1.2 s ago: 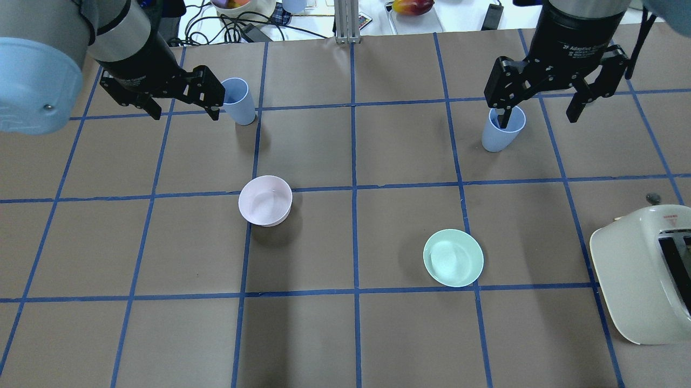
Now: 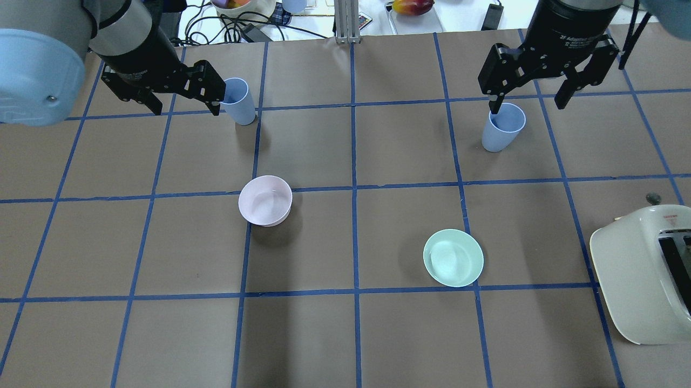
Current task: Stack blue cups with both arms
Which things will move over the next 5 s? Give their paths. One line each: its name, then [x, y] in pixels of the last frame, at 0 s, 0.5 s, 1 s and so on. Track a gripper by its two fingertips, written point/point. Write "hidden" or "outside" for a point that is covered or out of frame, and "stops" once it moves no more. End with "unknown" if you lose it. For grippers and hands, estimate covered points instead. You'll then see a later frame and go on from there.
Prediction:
blue cup: [236, 101] [236, 101] [236, 101] [236, 101] [243, 98] [256, 92] [294, 100] [348, 128] [350, 147] stops
blue cup: [503, 127] [503, 127] [503, 127] [503, 127] [503, 127] [503, 127] [503, 127] [503, 127] [505, 119] [478, 112] [417, 118]
robot's left gripper: [163, 111]/[216, 111] [177, 79]/[225, 78] [209, 69]/[249, 71] [225, 80]/[259, 82] [238, 90]/[256, 92] [249, 89]/[251, 89] [309, 85]/[310, 85] [367, 122]/[369, 122] [365, 141]/[367, 141] [344, 131]/[369, 133] [271, 109]/[319, 113]
robot's right gripper: [494, 110]/[555, 105] [492, 109]/[552, 104] [497, 105]/[556, 100] [530, 92]/[586, 92] [524, 78]/[571, 78] [508, 97]/[549, 98] [501, 115]/[539, 116] [508, 128]/[523, 129] [521, 121]/[523, 121] [512, 101]/[514, 101] [442, 105]/[445, 106]

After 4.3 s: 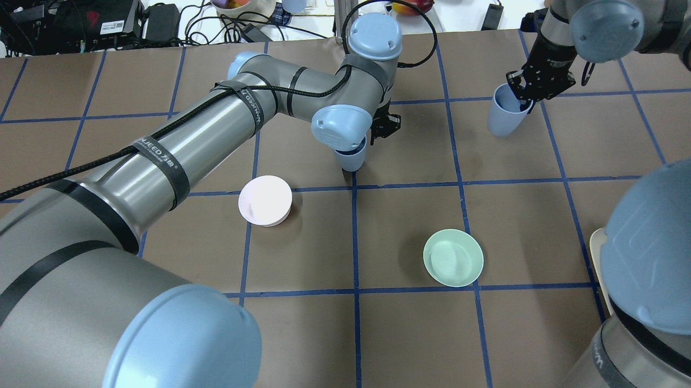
blue cup: [509, 109] [447, 115] [385, 121] [349, 130] [343, 130] [344, 130] [346, 132] stops
robot's left gripper: [359, 139]/[369, 140] [312, 115]/[353, 117] [222, 124]/[274, 129] [187, 134]/[239, 138] [183, 129]/[234, 132] stops
robot's right gripper: [523, 110]/[525, 110] [483, 99]/[485, 99] [404, 116]/[406, 116] [363, 134]/[366, 134] [360, 132]/[363, 132] [361, 131]/[363, 131] [364, 131]/[367, 131] [356, 125]/[380, 128] [387, 104]/[431, 108] [455, 100]/[509, 103] [478, 103]/[537, 106]

